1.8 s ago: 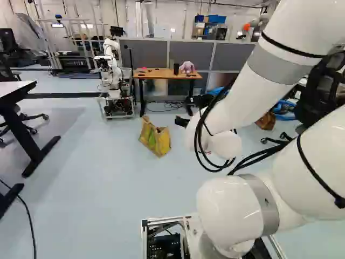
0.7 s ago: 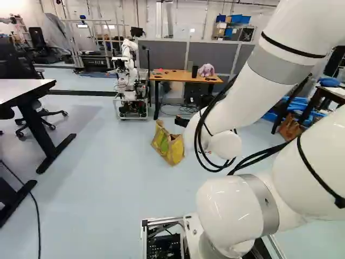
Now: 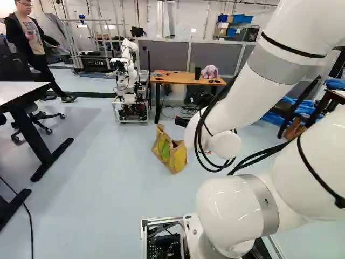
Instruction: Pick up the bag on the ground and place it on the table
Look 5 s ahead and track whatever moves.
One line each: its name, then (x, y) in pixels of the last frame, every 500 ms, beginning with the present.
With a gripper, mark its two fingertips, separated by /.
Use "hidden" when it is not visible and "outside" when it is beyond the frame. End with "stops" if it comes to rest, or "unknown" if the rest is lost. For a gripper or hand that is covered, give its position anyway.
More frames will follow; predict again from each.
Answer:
yellow and green burlap tote bag: (170, 151) (171, 156) (172, 162) (173, 169) (174, 176) (175, 183) (176, 188) stops
robot's right gripper: (178, 117)/(202, 116) (178, 117)/(202, 116) (178, 117)/(202, 116) (178, 117)/(202, 116) (178, 117)/(202, 116) (178, 117)/(202, 116) (178, 116)/(201, 116) (176, 116)/(198, 115) (171, 120)/(192, 117) (169, 126)/(188, 121) (168, 134)/(186, 128)

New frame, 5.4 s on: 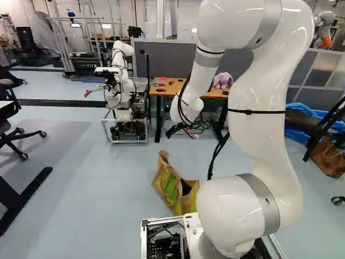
robot's right gripper: (169, 138)/(186, 131) (168, 141)/(185, 134) (168, 145)/(184, 138) (168, 148)/(184, 142) (168, 152)/(183, 146) (168, 156)/(183, 149) (167, 159)/(182, 153) (167, 162)/(182, 156) (167, 165)/(182, 159) (167, 168)/(181, 162) (167, 171)/(181, 165)

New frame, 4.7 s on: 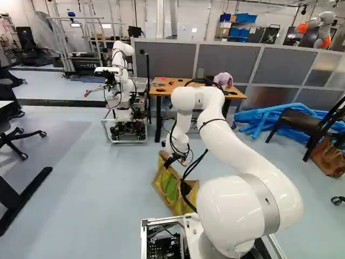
yellow and green burlap tote bag: (176, 188) (176, 188) (176, 188) (176, 188) (175, 189) (175, 189) (176, 186) (177, 183) (178, 178) (178, 173) (179, 168)
robot's right gripper: (167, 170)/(181, 163) (167, 172)/(181, 166) (167, 175)/(180, 169) (167, 178)/(180, 172) (171, 177)/(176, 175) (173, 176)/(174, 176) (173, 174)/(174, 173) (173, 171)/(174, 171) (173, 167)/(174, 166) (173, 161)/(174, 160) (175, 155)/(176, 154)

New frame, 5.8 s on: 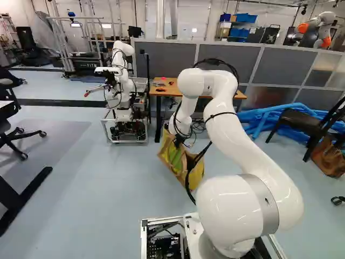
yellow and green burlap tote bag: (181, 161) (183, 158) (186, 155) (188, 152) (188, 149) (189, 146) (189, 143) (190, 140) (192, 137) (194, 135) (195, 133)
robot's right gripper: (177, 149)/(178, 148) (178, 147)/(179, 146) (180, 145)/(181, 144) (181, 142)/(182, 142) (181, 138)/(182, 138) (182, 135)/(183, 134) (182, 131)/(183, 130) (183, 128)/(184, 127) (185, 125)/(186, 124) (186, 122)/(187, 121) (188, 119)/(189, 118)

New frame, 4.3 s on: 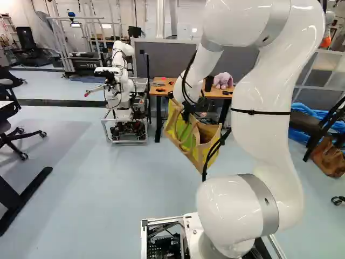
yellow and green burlap tote bag: (193, 136) (195, 134) (196, 131) (197, 131) (199, 129) (200, 126) (201, 121) (203, 116) (204, 112) (206, 107) (208, 103)
robot's right gripper: (186, 123)/(187, 122) (187, 120)/(188, 120) (189, 118)/(190, 117) (190, 119)/(191, 118) (191, 116)/(192, 116) (192, 113)/(194, 112) (193, 108)/(194, 108) (194, 103)/(195, 103) (195, 98)/(196, 98) (197, 94)/(198, 93) (198, 89)/(200, 88)

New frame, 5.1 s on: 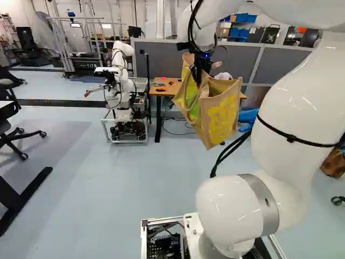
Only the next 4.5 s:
yellow and green burlap tote bag: (209, 103) (211, 97) (212, 92) (215, 89) stops
robot's right gripper: (198, 88)/(200, 87) (200, 83)/(202, 82) (202, 78)/(203, 78) (203, 74)/(205, 73) stops

